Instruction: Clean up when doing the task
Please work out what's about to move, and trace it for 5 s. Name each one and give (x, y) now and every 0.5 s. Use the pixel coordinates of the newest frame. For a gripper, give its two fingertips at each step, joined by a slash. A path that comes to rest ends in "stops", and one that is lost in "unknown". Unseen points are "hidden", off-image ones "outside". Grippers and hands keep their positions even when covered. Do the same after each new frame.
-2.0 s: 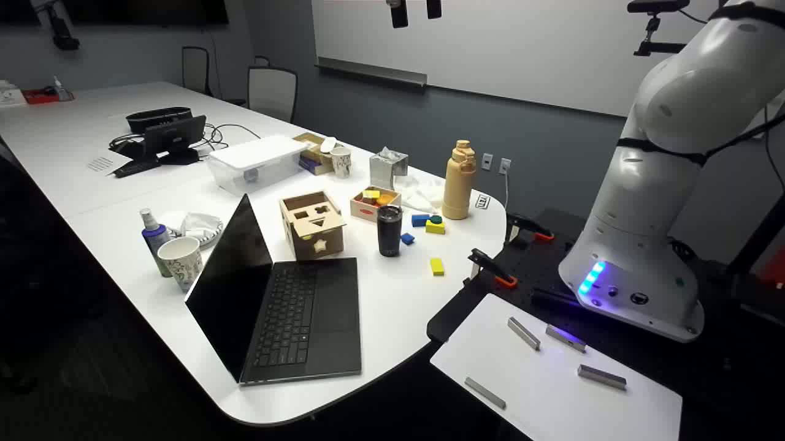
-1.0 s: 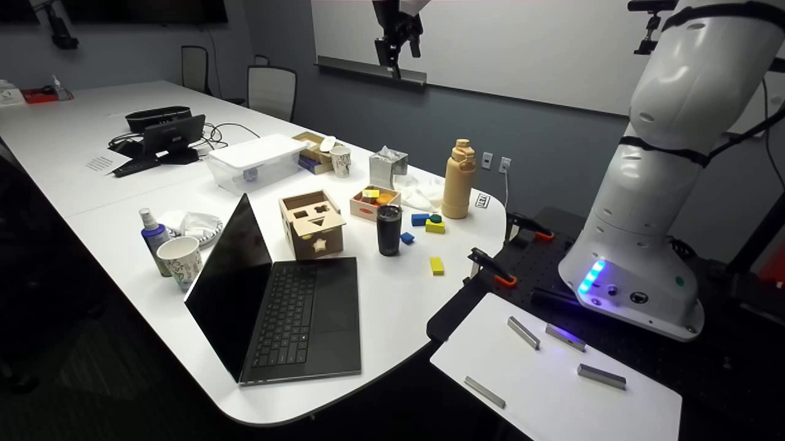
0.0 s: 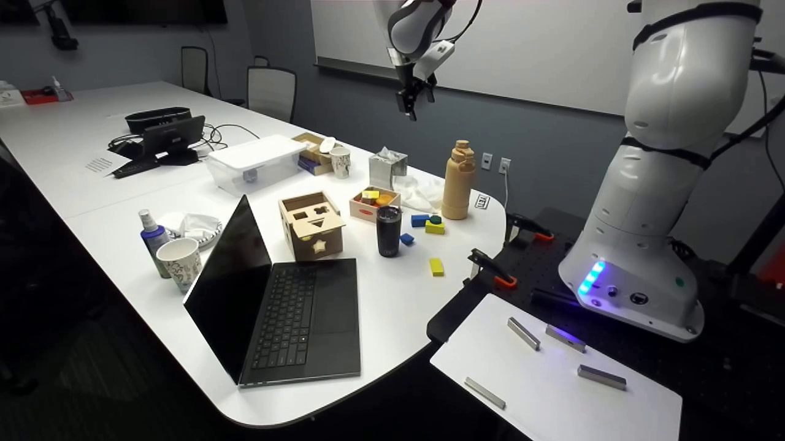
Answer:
white paper tissue: (421, 194) (421, 194) (421, 194) (421, 194) (421, 194) (420, 194) (411, 184) (396, 166) (361, 165) (349, 177) (330, 190)
gripper: (430, 102)/(414, 119) (429, 110)/(413, 128) (434, 159)/(420, 175) (432, 178)/(418, 195) (432, 190)/(420, 204) (425, 195)/(421, 200) (423, 184)/(422, 184) (401, 150)/(401, 150) (362, 146)/(362, 147) (350, 165)/(350, 165) (340, 170)/(340, 170)

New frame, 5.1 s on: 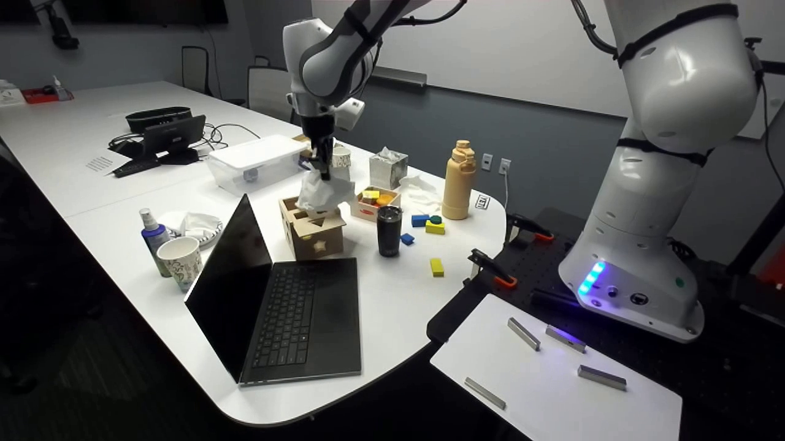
white paper tissue: (324, 194) (281, 228) (251, 264) (236, 301) (235, 323) (246, 321) (261, 305) (268, 271) (274, 262) (278, 268) (279, 276)
gripper: (327, 178)/(327, 178) (271, 207)/(270, 207) (237, 233)/(237, 234) (222, 274)/(222, 274) (220, 305)/(220, 305) (238, 294)/(238, 294) (242, 276)/(242, 276) (251, 243)/(251, 243) (265, 236)/(264, 236) (272, 249)/(272, 250) (276, 262)/(275, 262)

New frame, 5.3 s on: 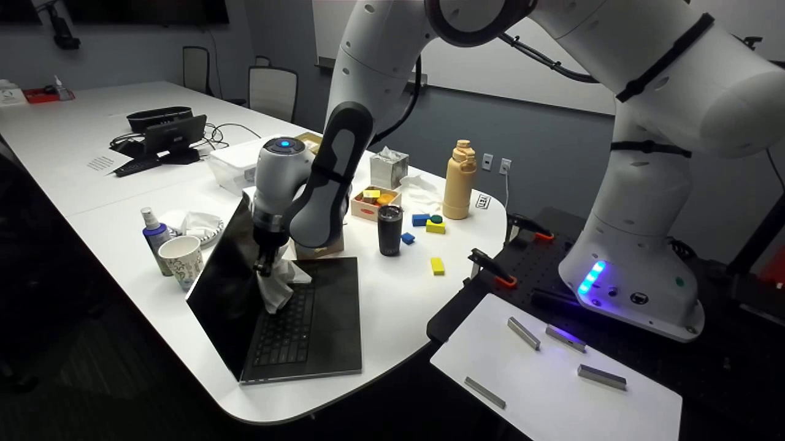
white paper tissue: (280, 281) (273, 297) (263, 318) (253, 342) (241, 341) (235, 309) (244, 272) (257, 240) (274, 179) (318, 136) (369, 149)
gripper: (266, 272)/(266, 272) (255, 293)/(255, 293) (242, 317)/(242, 317) (230, 344)/(230, 344) (216, 336)/(216, 336) (209, 300)/(209, 301) (217, 261)/(217, 261) (239, 230)/(239, 230) (260, 162)/(260, 162) (324, 114)/(324, 114) (372, 124)/(371, 124)

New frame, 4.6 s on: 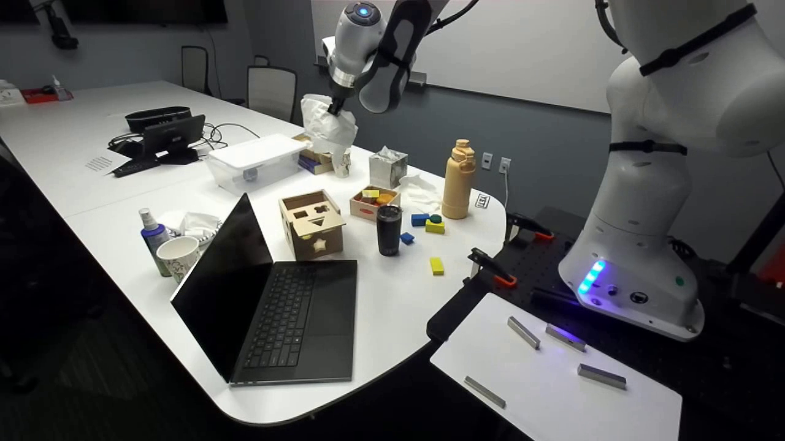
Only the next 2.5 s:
white paper tissue: (329, 130) (379, 154) (413, 169) (421, 182) (419, 191) (417, 192)
gripper: (335, 113)/(335, 113) (380, 129)/(380, 129) (418, 145)/(418, 146) (430, 150)/(427, 157) (405, 144)/(397, 164) (346, 139)/(333, 162)

